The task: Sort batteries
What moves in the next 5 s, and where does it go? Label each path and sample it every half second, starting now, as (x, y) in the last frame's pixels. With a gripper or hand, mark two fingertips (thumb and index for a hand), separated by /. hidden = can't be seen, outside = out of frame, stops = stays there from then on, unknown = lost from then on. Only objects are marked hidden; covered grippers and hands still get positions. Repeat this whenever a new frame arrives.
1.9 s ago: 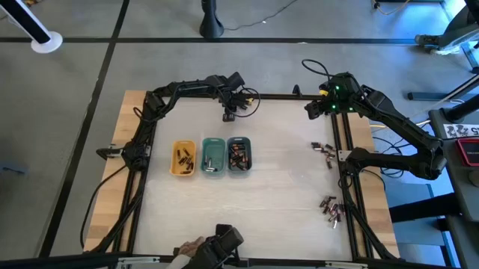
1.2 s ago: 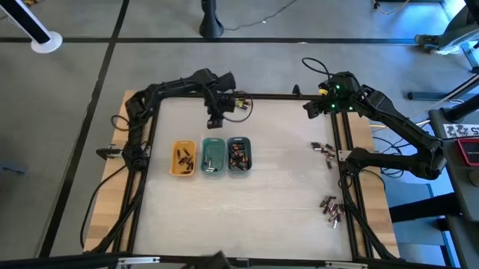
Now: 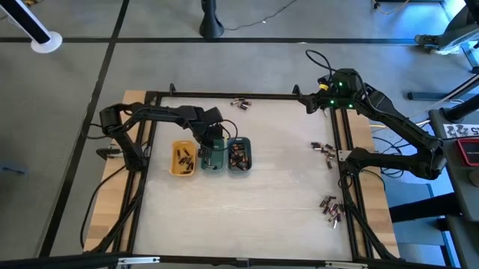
hand on the left: outside outside outside outside outside (207, 254)/(201, 238) (207, 253)/(200, 237) (207, 252)/(199, 236) (195, 258)/(188, 244) outside outside
robot's left gripper: (213, 146)/(213, 147) (214, 149)/(214, 152) (216, 136)/(215, 143) (223, 102)/(226, 107) (231, 101)/(232, 105) (230, 99)/(233, 104) (232, 102)/(233, 107) (230, 107)/(230, 108) (225, 107)/(225, 107) (216, 117)/(216, 118) (210, 144)/(210, 145)

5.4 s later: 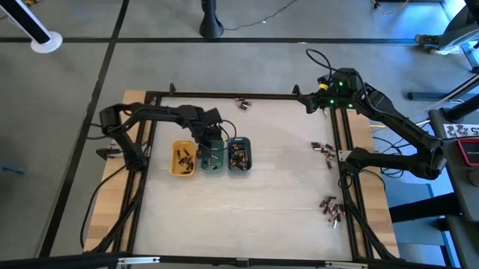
robot's left gripper: (210, 149)/(210, 150) (210, 151)/(211, 153) (211, 146)/(211, 151) (216, 119)/(216, 125) (217, 91)/(220, 95) (227, 91)/(230, 94) (228, 93)/(231, 96) (232, 93)/(236, 96) (232, 96)/(236, 99) (225, 96)/(227, 100) (235, 97)/(236, 101)
robot's right gripper: (297, 99)/(302, 97) (297, 100)/(302, 98) (297, 100)/(302, 98) (298, 99)/(303, 97) (292, 95)/(297, 93) (273, 94)/(277, 92) (268, 100)/(272, 97) (272, 112)/(275, 109) (272, 106)/(275, 102) stops

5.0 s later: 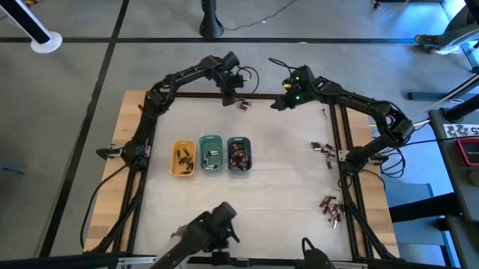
black and copper battery: (243, 107) (243, 107) (243, 107) hidden hidden hidden hidden hidden hidden hidden (238, 149)
hand on the left: (209, 242)/(202, 223) (210, 238)/(204, 219) (210, 236)/(205, 216) (208, 240)/(204, 221) (206, 247)/(201, 230) (204, 254)/(199, 239) outside outside outside outside outside
robot's left gripper: (235, 97)/(236, 101) (242, 99)/(241, 102) (239, 102)/(237, 108) (241, 104)/(239, 109) (237, 109)/(237, 110) (236, 106)/(236, 107) (231, 123)/(230, 124) (239, 147)/(239, 148) (236, 150)/(236, 151) (235, 151)/(235, 153) (234, 145)/(234, 151)
robot's right gripper: (271, 107)/(275, 106) (272, 109)/(276, 108) (275, 115)/(279, 113) (275, 115)/(279, 114) (277, 119)/(281, 117) (276, 119)/(280, 117) (273, 114)/(277, 112) (275, 118)/(278, 115) stops

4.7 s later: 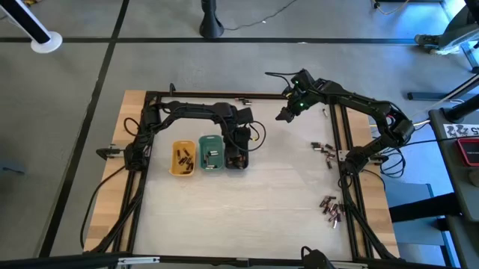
hand on the left: outside outside outside (203, 253)/(201, 238) (209, 243)/(206, 229) (217, 242)/(213, 226) (218, 247)/(214, 231) (220, 248)/(216, 232) (218, 249)/(213, 233) (216, 249)/(211, 233) (213, 253)/(207, 236)
robot's left gripper: (235, 150)/(235, 154) (235, 138)/(234, 144) (233, 120)/(234, 127) (232, 90)/(234, 95) (234, 83)/(236, 86) (238, 89)/(240, 94) (237, 95)/(239, 99) (240, 95)/(242, 100) (240, 96)/(242, 100) (238, 99)/(240, 104) (235, 104)/(236, 108)

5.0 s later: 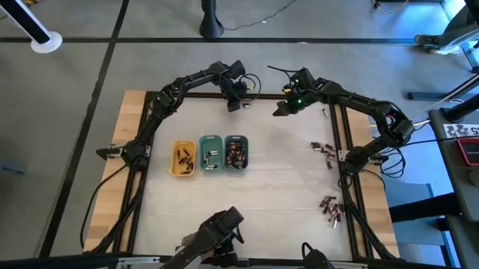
black and copper battery: hidden hidden hidden hidden hidden (241, 123) (239, 132) hidden hidden (237, 144) (237, 144)
robot's left gripper: (235, 104)/(236, 108) (238, 103)/(240, 108) (238, 103)/(240, 107) (238, 104)/(239, 105) (235, 99)/(236, 100) (231, 115)/(231, 116) (234, 139)/(234, 140) (234, 145)/(234, 147) (234, 143)/(234, 146) (232, 133)/(232, 139) (241, 91)/(242, 97)

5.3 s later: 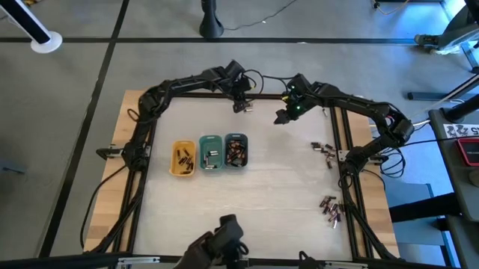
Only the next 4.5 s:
black battery with metallic end: (248, 105) (248, 105) (248, 105) (248, 105) (248, 105) (241, 102) (235, 122) (238, 139) (240, 146) (240, 146)
hand on the left: (220, 262)/(212, 246) (219, 259)/(211, 241) (218, 257)/(209, 238) (216, 255)/(207, 235) (216, 255)/(207, 235) (205, 259)/(197, 241) outside outside outside outside
robot's left gripper: (246, 96)/(247, 102) (247, 98)/(249, 104) (244, 103)/(245, 109) (244, 105)/(245, 109) (245, 107)/(245, 108) (237, 103)/(237, 105) (227, 117)/(227, 118) (233, 143)/(233, 145) (231, 147)/(232, 150) (233, 136)/(235, 141)

